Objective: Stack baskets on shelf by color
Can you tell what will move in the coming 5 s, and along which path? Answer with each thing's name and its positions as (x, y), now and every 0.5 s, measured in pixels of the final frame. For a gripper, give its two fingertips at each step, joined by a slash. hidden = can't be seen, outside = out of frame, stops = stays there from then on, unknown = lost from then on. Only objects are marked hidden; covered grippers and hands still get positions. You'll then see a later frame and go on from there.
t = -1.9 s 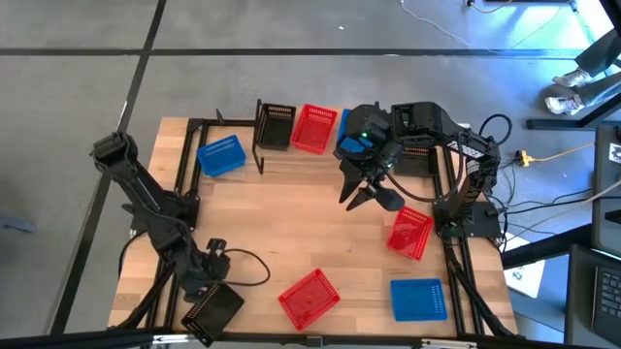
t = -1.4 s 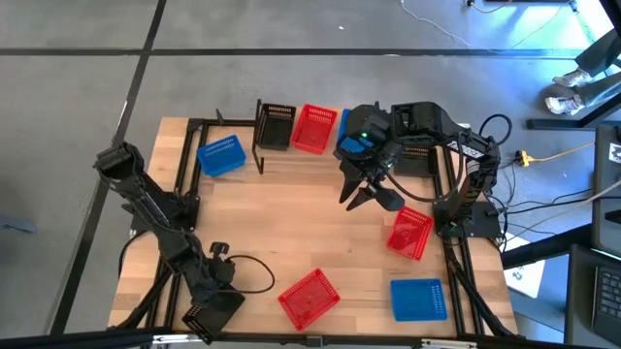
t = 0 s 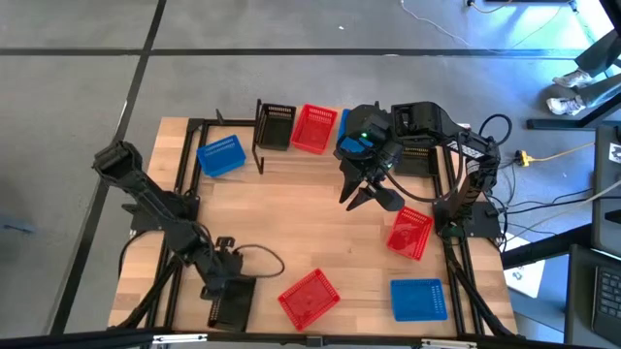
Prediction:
black plastic basket: (233, 303) (247, 242) (262, 180) (269, 155) (270, 154) (271, 155) (273, 158) (273, 159) (273, 159) (274, 158) (277, 139)
robot's left gripper: (232, 277)/(232, 277) (241, 212)/(241, 212) (242, 148)/(242, 148) (250, 140)/(250, 140) (249, 139)/(249, 139) (250, 141)/(250, 141) (253, 146)/(253, 146) (256, 148)/(256, 148) (260, 148)/(263, 152) (255, 158)/(258, 163) (246, 170)/(250, 174)
robot's right gripper: (347, 211)/(342, 204) (337, 186)/(335, 178) (320, 159)/(322, 150) (295, 156)/(299, 147) (288, 162)/(292, 154) (288, 154)/(292, 146) (285, 153)/(289, 146) (285, 151)/(285, 150) (284, 151)/(284, 151) (287, 144)/(287, 144) (290, 126)/(290, 126)

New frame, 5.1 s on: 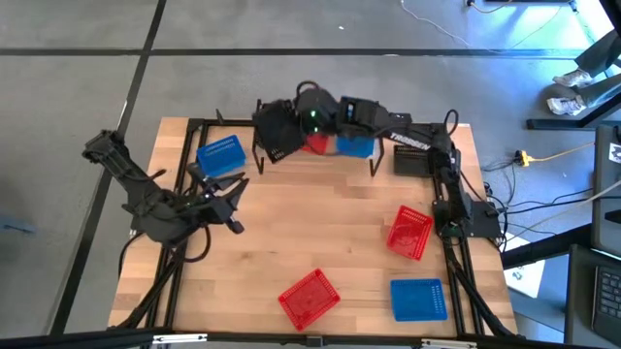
black plastic basket: (278, 134) (276, 98) (280, 104) (278, 116) (279, 120) stops
robot's right gripper: (291, 119)/(291, 119) (287, 98)/(287, 98) (291, 108)/(291, 108) (288, 123)/(288, 123) stops

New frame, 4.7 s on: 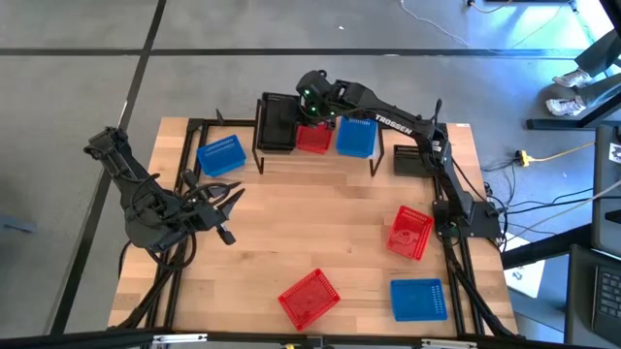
robot's left gripper: (240, 181)/(244, 187) (240, 181)/(244, 187) (240, 181)/(244, 187) (240, 181)/(244, 187) (237, 177)/(241, 182) (229, 166)/(232, 171) (243, 192)/(245, 197) (243, 201)/(244, 206) (241, 211)/(241, 216) (238, 220)/(238, 225) (238, 221)/(238, 226)
robot's right gripper: (292, 121)/(294, 122) (290, 123)/(293, 124) (291, 123)/(293, 123) (289, 121)/(294, 123) (275, 125)/(280, 123) (310, 167)/(310, 160) (347, 225)/(343, 218) (326, 255)/(322, 249) (315, 271)/(311, 265) (312, 273)/(309, 267) (311, 279)/(308, 273)

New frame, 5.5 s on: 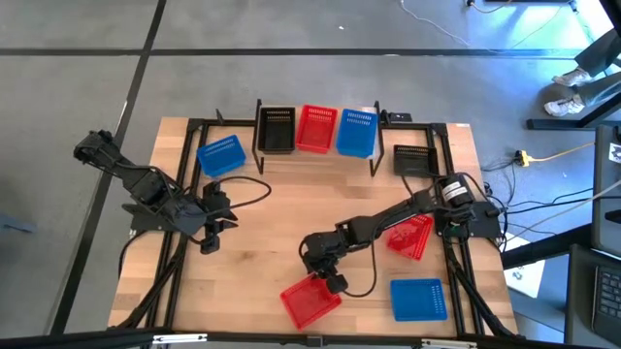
red plastic basket: (310, 300) (306, 286) (293, 265) (302, 209) (310, 153) (317, 111) (316, 121) (315, 122) stops
robot's left gripper: (238, 221)/(238, 226) (238, 221)/(238, 226) (238, 220)/(238, 225) (238, 220)/(238, 225) (238, 220)/(238, 225) (238, 220)/(238, 225) (242, 209)/(242, 214) stops
robot's right gripper: (312, 281)/(309, 275) (308, 277)/(308, 277) (302, 252)/(302, 252) (314, 202)/(314, 202) (332, 146)/(332, 146) (330, 121)/(330, 121) (328, 138)/(328, 138) (322, 140)/(322, 140) (320, 140)/(323, 141) (316, 133)/(320, 135) (316, 134)/(319, 135)

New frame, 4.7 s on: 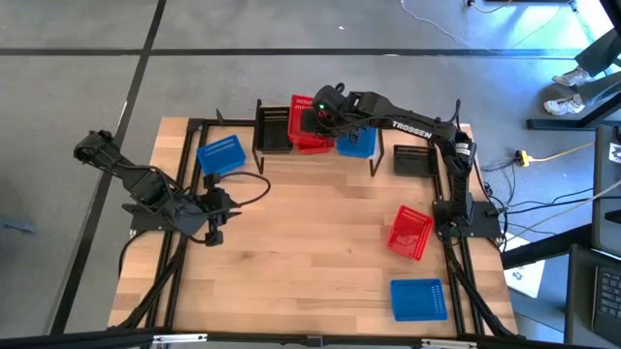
robot's right gripper: (316, 133)/(320, 134) (318, 134)/(321, 135) (323, 127)/(326, 128) (325, 126)/(325, 127) (333, 118)/(334, 118) (333, 118)/(333, 118) (328, 119)/(328, 119) (326, 119)/(330, 120) (329, 123)/(334, 122) (358, 173)/(361, 169) (387, 254)/(389, 249)

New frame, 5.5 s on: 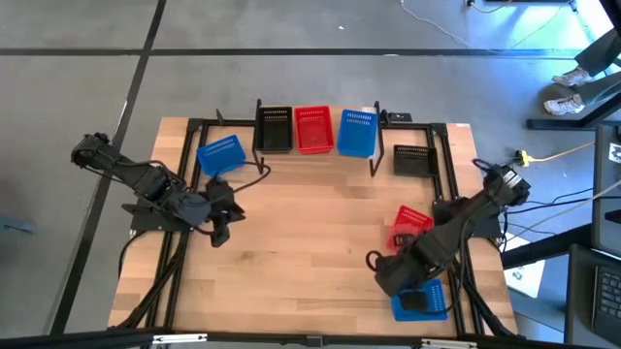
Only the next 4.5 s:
blue plastic basket: (418, 300) (418, 300) (420, 300) (412, 299) (405, 299) (370, 284) (356, 203) (357, 141) (366, 119) (362, 124)
robot's left gripper: (245, 213)/(246, 218) (247, 214)/(247, 218) (248, 214)/(248, 219) (248, 213)/(249, 217) (248, 213)/(249, 217) (248, 213)/(249, 217) (250, 208)/(250, 213) (255, 202)/(256, 207) (261, 190)/(262, 196) (262, 188)/(263, 193)
robot's right gripper: (403, 281)/(402, 276) (399, 286)/(398, 281) (400, 285)/(399, 280) (391, 278)/(390, 273) (388, 278)/(388, 277) (361, 257)/(362, 257) (366, 178)/(367, 178) (378, 123)/(378, 123) (385, 103)/(385, 103) (375, 113)/(376, 113)

